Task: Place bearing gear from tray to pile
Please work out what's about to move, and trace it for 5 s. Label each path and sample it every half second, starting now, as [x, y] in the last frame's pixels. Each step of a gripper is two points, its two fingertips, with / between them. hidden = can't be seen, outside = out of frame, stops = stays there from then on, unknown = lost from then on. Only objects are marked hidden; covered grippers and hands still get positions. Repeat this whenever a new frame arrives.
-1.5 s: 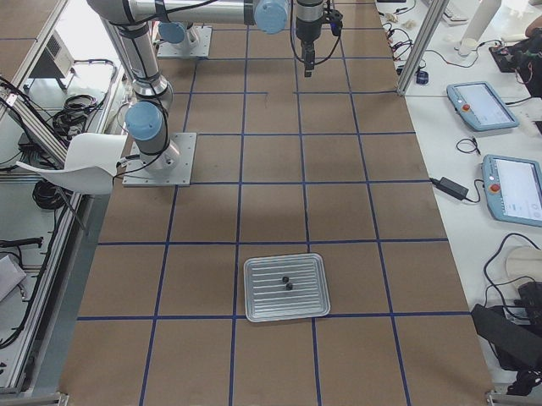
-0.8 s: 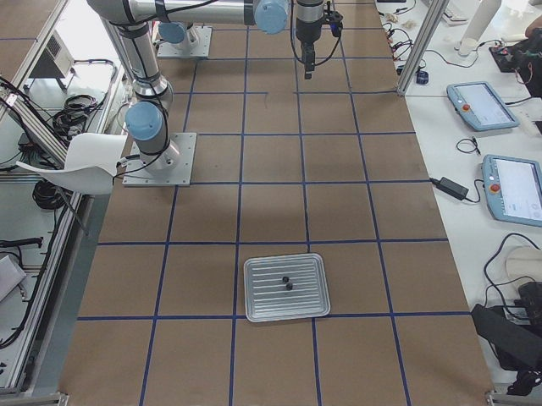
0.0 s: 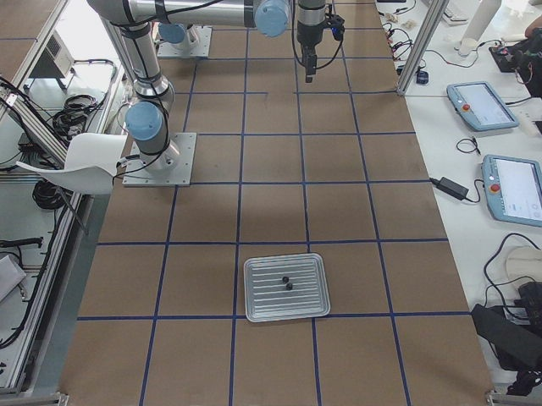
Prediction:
small black bearing gear: [285, 278] [285, 278] [285, 278] [285, 278] [285, 278] [285, 278] [285, 278] [285, 278] [285, 278] [288, 269] [303, 220]
robot's right gripper: [305, 66]/[309, 83] [306, 68]/[310, 84] [312, 94]/[318, 112] [313, 142]/[321, 164] [313, 203]/[324, 227] [293, 259]/[316, 275] [280, 275]/[306, 281] [276, 275]/[301, 280] [278, 278]/[295, 282] [281, 279]/[288, 281] [291, 241]/[298, 244]

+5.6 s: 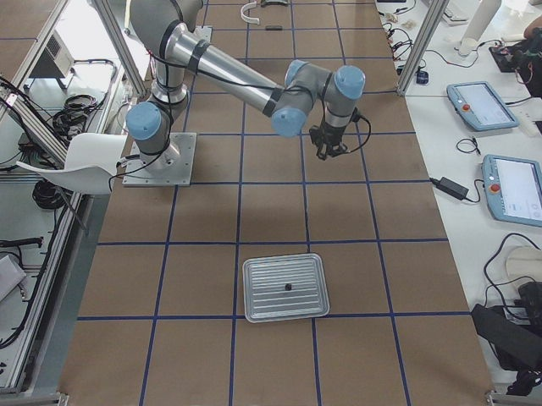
small black bearing gear: [323, 157] [319, 106] [308, 97] [297, 92] [296, 92] [296, 92] [296, 92] [296, 92] [297, 80] [299, 60] [300, 39]
small black bearing gear: [289, 287] [289, 287] [289, 287] [289, 287] [289, 287] [289, 287] hidden hidden hidden hidden [318, 228]
robot's left gripper: outside outside outside outside outside [300, 19]/[302, 30] [300, 65]/[303, 77] [297, 84]/[300, 95] [296, 87]/[298, 96] [298, 88]/[299, 92] [302, 52]/[303, 55]
robot's right gripper: [320, 148]/[325, 152] [318, 102]/[321, 106] [299, 88]/[301, 91] [301, 85]/[306, 95] [325, 107]/[336, 122] [325, 182]/[342, 200] [293, 258]/[311, 279] [282, 276]/[298, 295] [282, 279]/[296, 296] [288, 284]/[293, 290] [301, 253]/[306, 258]

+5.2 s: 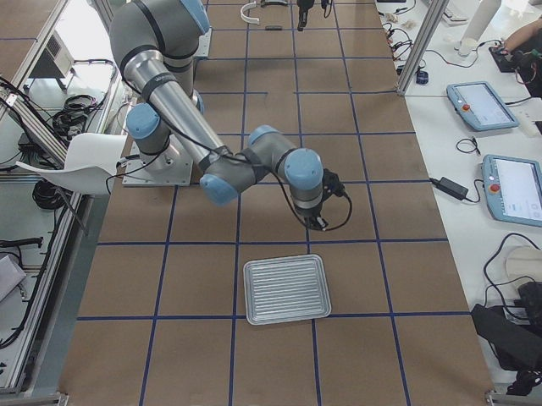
small black bearing gear: [318, 228] [309, 172] [300, 115] [296, 100] [294, 95] [291, 90] [291, 90] [291, 90] [291, 90] [291, 90] hidden
robot's left gripper: [300, 29]/[300, 32] [286, 9]/[285, 11] [271, 13]/[270, 15] [269, 13]/[268, 16] outside/[283, 7] [297, 4]/[297, 11] [296, 31]/[298, 39] [294, 61]/[296, 70] [294, 79]/[297, 88] [292, 84]/[295, 92] [291, 89]/[292, 92]
robot's right gripper: [309, 220]/[314, 226] [316, 153]/[320, 157] [298, 104]/[300, 108] [291, 89]/[292, 92] [292, 87]/[294, 93] [304, 73]/[309, 86] [307, 54]/[312, 68] [296, 56]/[300, 71] [288, 60]/[292, 75] stops

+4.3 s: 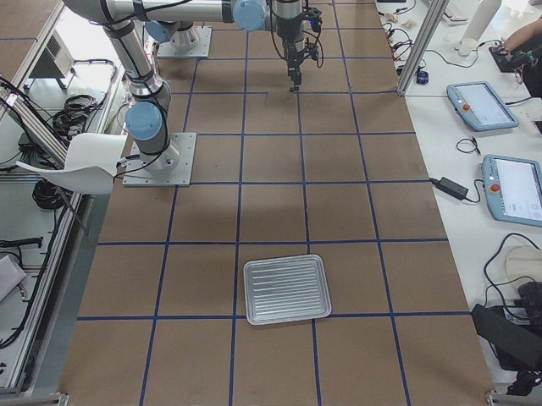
robot's left gripper: [293, 82]/[296, 91] [291, 87]/[293, 93] [293, 86]/[294, 89] [296, 51]/[296, 54] [288, 23]/[288, 26] [271, 8]/[271, 10] [267, 16]/[267, 18] [268, 17]/[267, 19] [270, 16]/[269, 20] [279, 0]/[278, 7] outside

